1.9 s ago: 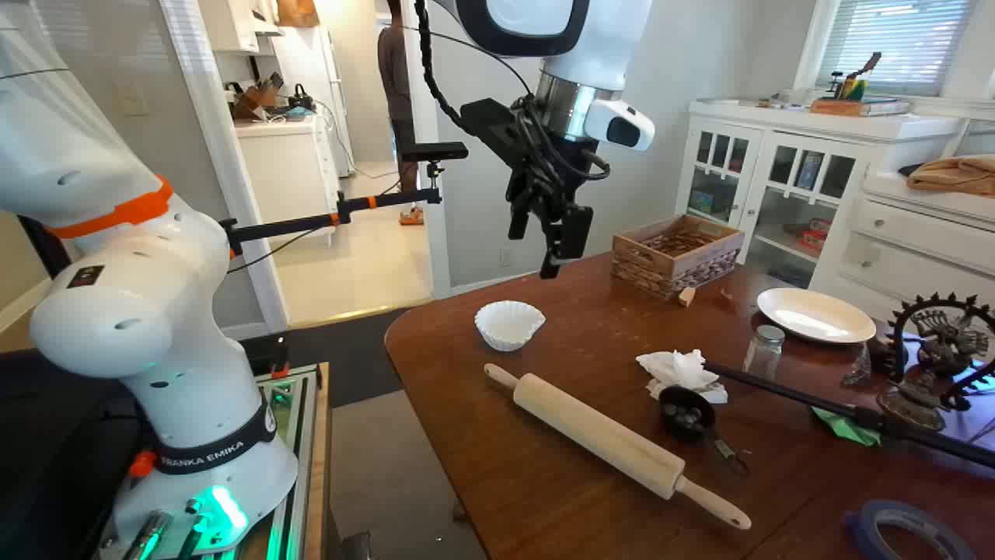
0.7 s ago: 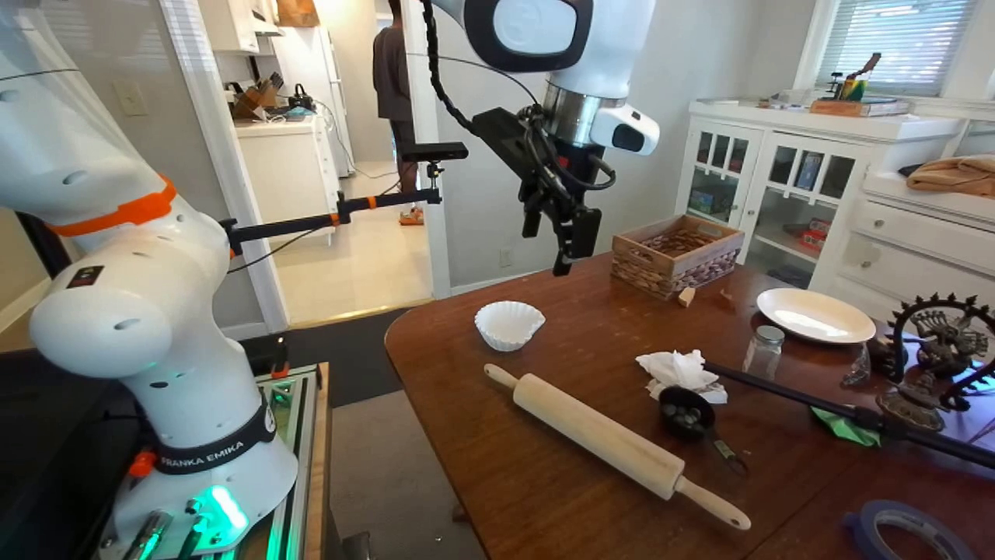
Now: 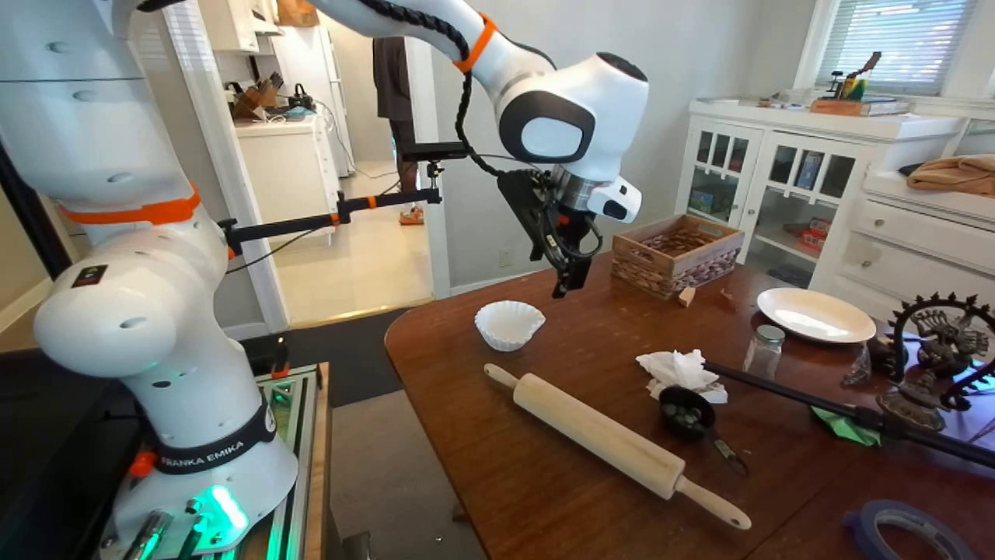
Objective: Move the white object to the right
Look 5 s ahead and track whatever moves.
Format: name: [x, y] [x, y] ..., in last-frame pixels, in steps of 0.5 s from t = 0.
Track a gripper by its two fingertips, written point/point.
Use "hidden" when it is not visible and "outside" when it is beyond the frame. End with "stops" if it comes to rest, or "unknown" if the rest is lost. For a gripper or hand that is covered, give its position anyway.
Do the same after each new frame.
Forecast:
gripper: [557, 297]/[536, 263] [542, 312]/[522, 280] [554, 331]/[533, 301] [554, 331]/[533, 301] [551, 327]/[530, 297] [540, 328]/[520, 299] [537, 332]/[521, 312] [530, 327]/[527, 324] [530, 325]/[529, 325] [535, 314]/[535, 314] [560, 333]/[560, 332]

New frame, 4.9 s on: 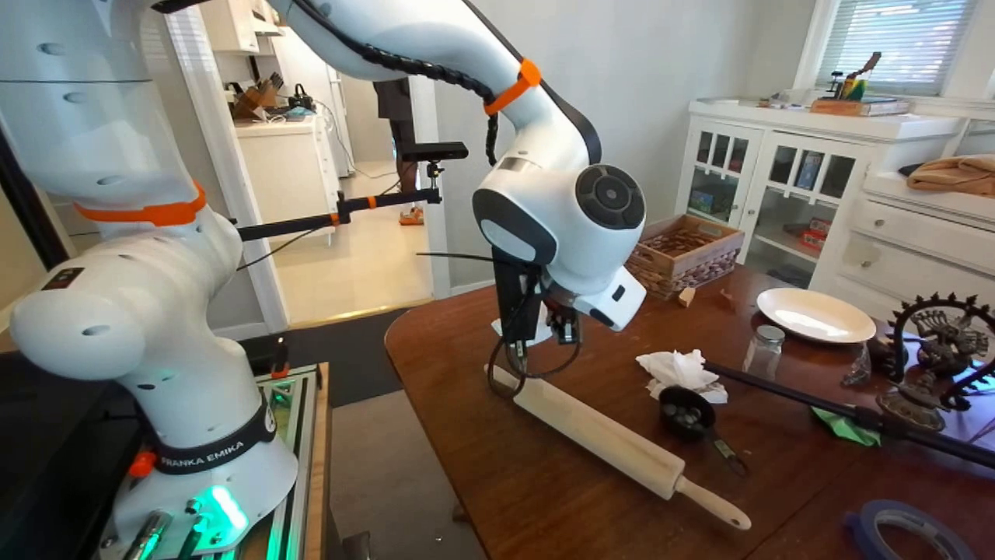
white paper coffee filter: [522, 325] hidden [602, 423] hidden hidden [598, 497] [617, 506] [639, 511] [672, 527] [672, 519] [672, 511]
gripper: [550, 324]/[550, 324] [594, 376]/[593, 375] [623, 437]/[623, 436] [617, 478]/[617, 477] [618, 518]/[618, 518] outside outside outside/[679, 544] [697, 526]/[675, 445] [701, 521]/[658, 454] [709, 524]/[662, 459]

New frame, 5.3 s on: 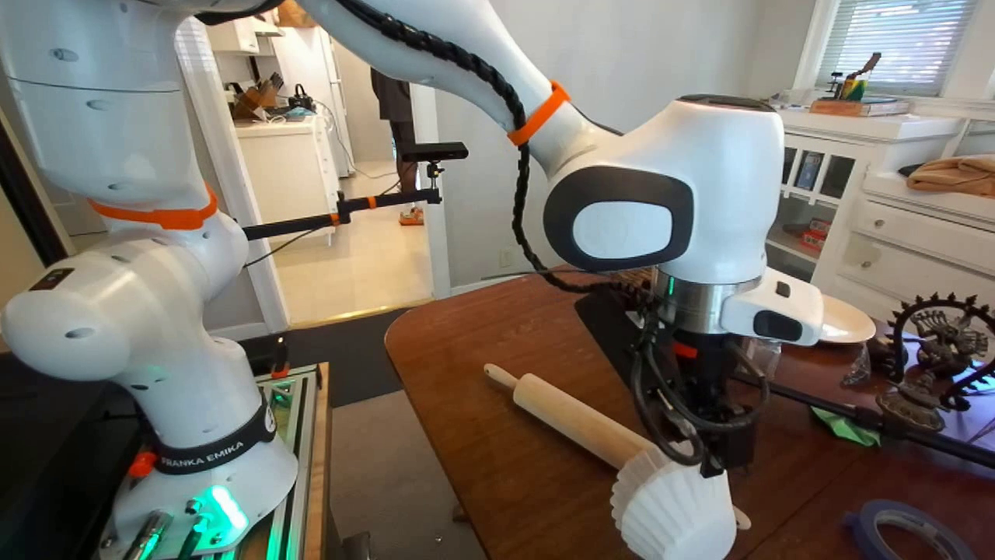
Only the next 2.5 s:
white paper coffee filter: [672, 506] [661, 506] hidden [672, 532] stops
gripper: [711, 474]/[664, 414] [697, 504]/[659, 424] outside/[623, 475] outside/[678, 507] [708, 543]/[673, 465] [690, 434]/[641, 373]

